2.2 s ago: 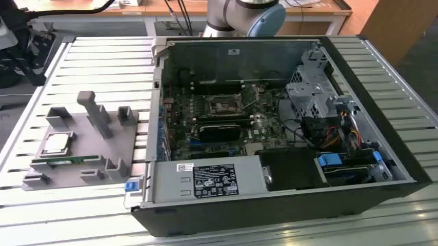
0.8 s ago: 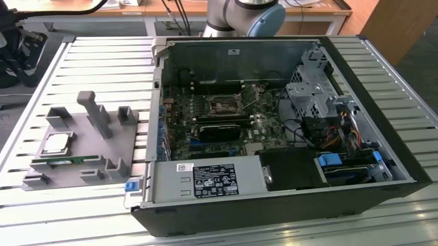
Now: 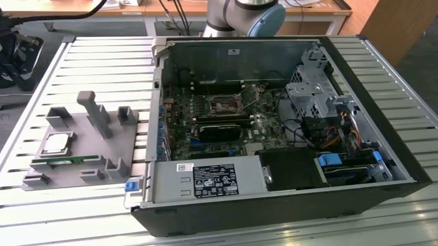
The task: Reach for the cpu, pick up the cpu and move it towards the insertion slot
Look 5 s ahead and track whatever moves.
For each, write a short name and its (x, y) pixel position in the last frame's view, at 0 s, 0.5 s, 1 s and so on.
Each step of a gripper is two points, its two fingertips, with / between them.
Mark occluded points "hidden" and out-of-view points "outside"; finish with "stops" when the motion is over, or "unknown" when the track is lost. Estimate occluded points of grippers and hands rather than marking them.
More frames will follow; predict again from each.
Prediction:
gripper: (30, 88)/(30, 88) (32, 92)/(24, 92) (35, 95)/(16, 96) (42, 97)/(10, 99) (45, 99)/(9, 102) (46, 103)/(11, 105) (48, 107)/(13, 109) (49, 110)/(15, 112) (50, 114)/(16, 116) (52, 117)/(19, 119) (55, 120)/(22, 122)

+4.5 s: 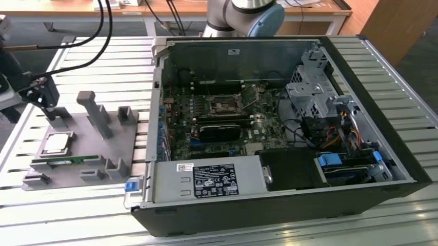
gripper: (52, 117)/(19, 119) (55, 120)/(22, 122) (57, 122)/(24, 125) (61, 125)/(26, 128) (63, 129)/(29, 132) (65, 132)/(31, 135) (66, 135)/(33, 137) (68, 136)/(35, 139) (69, 138)/(37, 141) (71, 141)/(39, 144) (72, 141)/(41, 144)

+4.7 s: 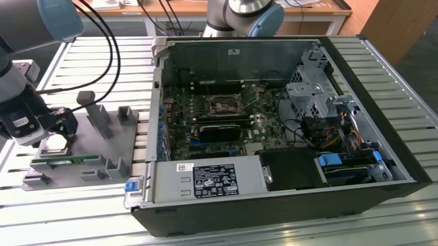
silver square CPU: (57, 143) (57, 143) (57, 143) (57, 143) (56, 142) (56, 142) (56, 142) (55, 141) (53, 139) (52, 138) (50, 136)
gripper: (71, 141)/(40, 144) (71, 142)/(43, 144) (71, 142)/(43, 145) (70, 143)/(46, 145) (69, 143)/(46, 145) (68, 143)/(48, 145) (67, 142)/(46, 144) (67, 142)/(46, 144) (66, 141)/(45, 143) (65, 139)/(44, 141) (63, 137)/(42, 139)

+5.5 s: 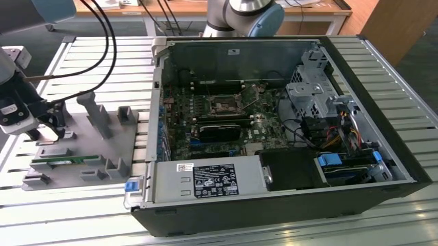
silver square CPU: (49, 135) (47, 133) (45, 131) (43, 130) (42, 128) (41, 127) (39, 126) (38, 124) (36, 123) (35, 122) (33, 120)
gripper: (62, 135)/(40, 137) (60, 134)/(38, 136) (59, 132)/(37, 134) (57, 130)/(35, 132) (56, 129)/(33, 131) (55, 128)/(32, 130) (54, 127)/(31, 129) (53, 125)/(29, 127) (52, 124)/(28, 126) (50, 123)/(27, 125) (49, 121)/(25, 123)

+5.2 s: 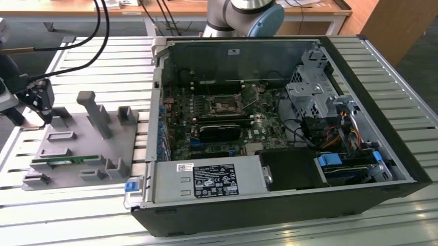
silver square CPU: (33, 120) (32, 118) (30, 117) (29, 116) (27, 114) (26, 113) (24, 112) (23, 110) (21, 108) (19, 107) (16, 105)
gripper: (48, 121)/(24, 123) (47, 119)/(22, 121) (45, 118)/(21, 120) (44, 116)/(19, 118) (43, 115)/(18, 117) (41, 114)/(16, 116) (40, 112)/(14, 114) (38, 111)/(13, 113) (37, 109)/(11, 111) (35, 108)/(9, 110) (33, 106)/(7, 107)

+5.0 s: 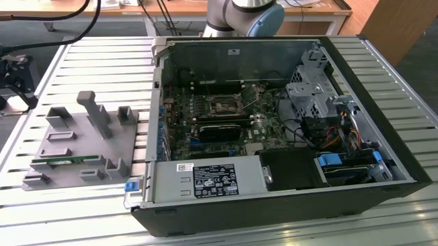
silver square CPU: (16, 105) (13, 102) (11, 99) (8, 97) (6, 95) (4, 92) (1, 89) (0, 86) hidden hidden hidden
gripper: (33, 106)/(7, 107) (30, 102)/(3, 104) (28, 100)/(0, 102) (26, 98)/outside (24, 96)/outside (21, 94)/outside (18, 90)/outside (14, 86)/outside (8, 80)/outside (3, 74)/outside outside

